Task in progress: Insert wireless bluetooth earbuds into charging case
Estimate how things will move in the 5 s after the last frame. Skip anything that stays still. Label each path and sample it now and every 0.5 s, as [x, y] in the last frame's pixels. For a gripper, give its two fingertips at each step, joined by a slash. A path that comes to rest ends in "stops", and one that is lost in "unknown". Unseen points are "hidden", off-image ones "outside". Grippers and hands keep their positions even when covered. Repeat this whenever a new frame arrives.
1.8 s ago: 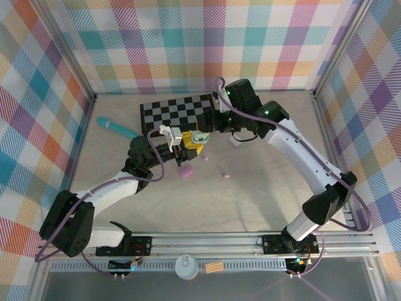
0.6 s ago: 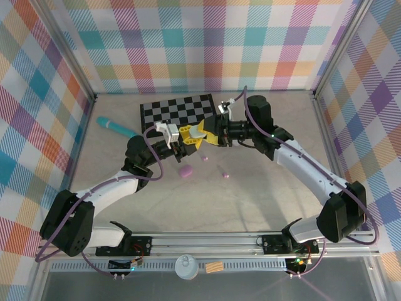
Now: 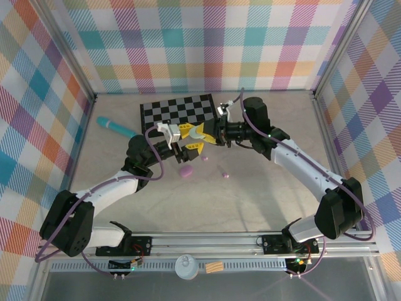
mint green charging case: [197, 132] [233, 137] [245, 133] [253, 134] [256, 137] [256, 137] hidden hidden hidden hidden [256, 137]
purple charging case: [185, 171] [185, 171] hidden hidden hidden [185, 171] hidden hidden hidden [199, 165] hidden
robot's left gripper: [197, 127]/[204, 142] [201, 139]/[212, 161] [207, 146]/[219, 165] [205, 145]/[219, 163] [187, 145]/[205, 158] [177, 156]/[197, 165] [181, 170]/[201, 176] [195, 172]/[214, 175] [194, 162]/[213, 164] [161, 158]/[181, 152] [159, 159]/[178, 152]
robot's right gripper: [199, 128]/[201, 132] [232, 133]/[236, 136] [246, 129]/[250, 133] [253, 130]/[256, 134] [261, 128]/[273, 138] [254, 137]/[268, 145] [254, 138]/[268, 146] [254, 139]/[268, 147] [248, 143]/[263, 148] [209, 167]/[221, 158] [195, 165]/[205, 157]

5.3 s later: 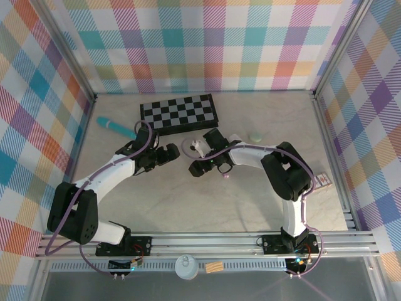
purple charging case: hidden hidden [201, 163] [209, 154] [216, 147] [216, 154] [215, 159] [215, 160] stops
robot's left gripper: [157, 159]/[176, 152] [158, 158]/[177, 151] [158, 158]/[177, 151] [174, 143]/[192, 148] [203, 148]/[210, 167] [215, 153]/[216, 170] [217, 161]/[217, 173] [218, 161]/[217, 173] stops
robot's right gripper: [192, 170]/[201, 162] [195, 171]/[203, 163] [198, 170]/[203, 165] [212, 156]/[216, 150] [218, 155]/[221, 148] [219, 164]/[220, 156] [218, 164]/[220, 157] [218, 167]/[219, 160] stops

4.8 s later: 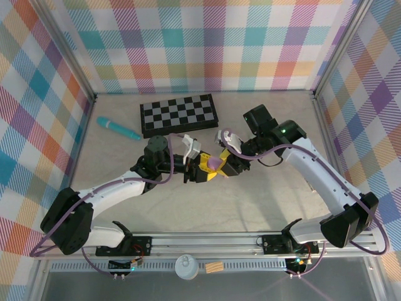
purple charging case: [214, 163] [215, 164] [216, 164] [217, 162] [217, 162] [217, 160] [216, 152] [209, 148] [199, 148] [189, 147] [175, 139]
robot's left gripper: [218, 164]/[218, 173] [219, 165]/[218, 173] [219, 165]/[218, 172] [219, 164]/[218, 171] [219, 164]/[218, 171] [219, 163]/[218, 171] [217, 156]/[217, 163] [210, 151]/[210, 158] [202, 155]/[203, 162] [190, 151]/[192, 157] [175, 142]/[179, 148]
robot's right gripper: [219, 169]/[220, 162] [220, 170]/[220, 162] [220, 172]/[221, 159] [221, 168]/[223, 154] [223, 161]/[227, 147] [224, 155]/[229, 142] [240, 136]/[249, 126] [242, 153]/[254, 154] [226, 169]/[236, 167] [224, 172]/[234, 169] [222, 173]/[231, 168]

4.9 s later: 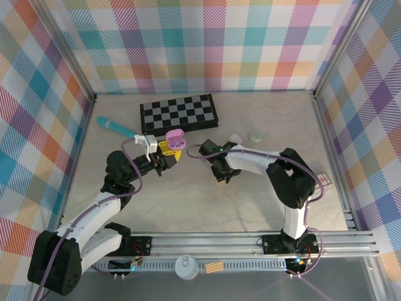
purple charging case: [175, 139] [171, 136] [171, 136] [171, 136] [171, 136] [171, 136] [174, 136] [181, 136] [193, 137] [203, 137] [203, 137]
robot's left gripper: [177, 143]/[180, 149] [172, 140]/[176, 145] [172, 140]/[176, 145] [172, 140]/[176, 145] [172, 140]/[176, 145] [172, 140]/[176, 145] [176, 141]/[179, 147] [183, 141]/[186, 147] [195, 140]/[197, 146] [205, 140]/[207, 147] [206, 141]/[208, 148]
robot's right gripper: [224, 173]/[233, 169] [220, 174]/[226, 169] [225, 173]/[229, 168] [226, 173]/[229, 169] [226, 172]/[228, 170] [240, 164]/[243, 163] [243, 155]/[247, 155] [245, 153]/[249, 153] [230, 136]/[234, 135] [212, 135]/[215, 133] [209, 137]/[212, 135]

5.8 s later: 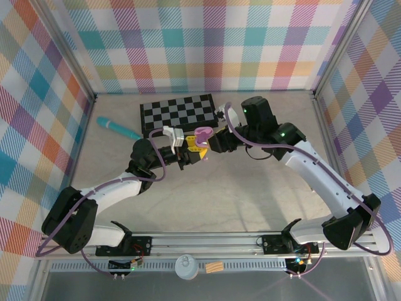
purple charging case: [204, 137] [194, 135] [183, 134] [172, 130] [157, 123] stops
purple earbud: [206, 140] [197, 139] [187, 137] [176, 134] [162, 126] stops
robot's left gripper: [205, 141]/[207, 147] [202, 140]/[205, 147] [194, 142]/[196, 149] [173, 133]/[177, 139] [158, 127]/[163, 131] stops
robot's right gripper: [208, 139]/[215, 134] [235, 131]/[243, 128] [220, 148]/[228, 146] [207, 156]/[214, 152] [200, 157]/[206, 152] [200, 159]/[203, 154] [201, 158]/[204, 153] [204, 156]/[206, 152] [208, 155]/[209, 152] [212, 156]/[215, 153] [212, 155]/[216, 150]

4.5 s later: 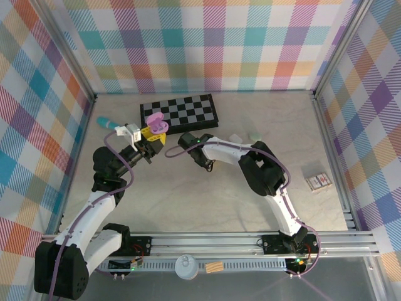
purple charging case: [157, 123] [157, 123] [157, 122] [157, 123] [157, 123] [157, 123] [158, 123] [166, 124] [185, 130] [193, 130] [198, 130]
purple earbud: [162, 126] [162, 126] [162, 125] [162, 126] [162, 126] [162, 126] [163, 126] [171, 128] [189, 133] [197, 134] hidden
robot's left gripper: [159, 127]/[164, 132] [159, 127]/[164, 132] [159, 126]/[164, 131] [159, 127]/[164, 131] [159, 127]/[164, 132] [159, 127]/[164, 132] [159, 127]/[164, 131] [167, 128]/[172, 133] [186, 134]/[190, 139] [195, 133]/[199, 139] [202, 133]/[206, 139]
robot's right gripper: [212, 156]/[215, 153] [212, 155]/[216, 150] [214, 158]/[218, 153] [215, 158]/[218, 153] [215, 156]/[217, 151] [215, 155]/[217, 152] [222, 151]/[225, 148] [222, 147]/[226, 145] [218, 140]/[222, 138] [206, 132]/[209, 131] [199, 129]/[203, 127]

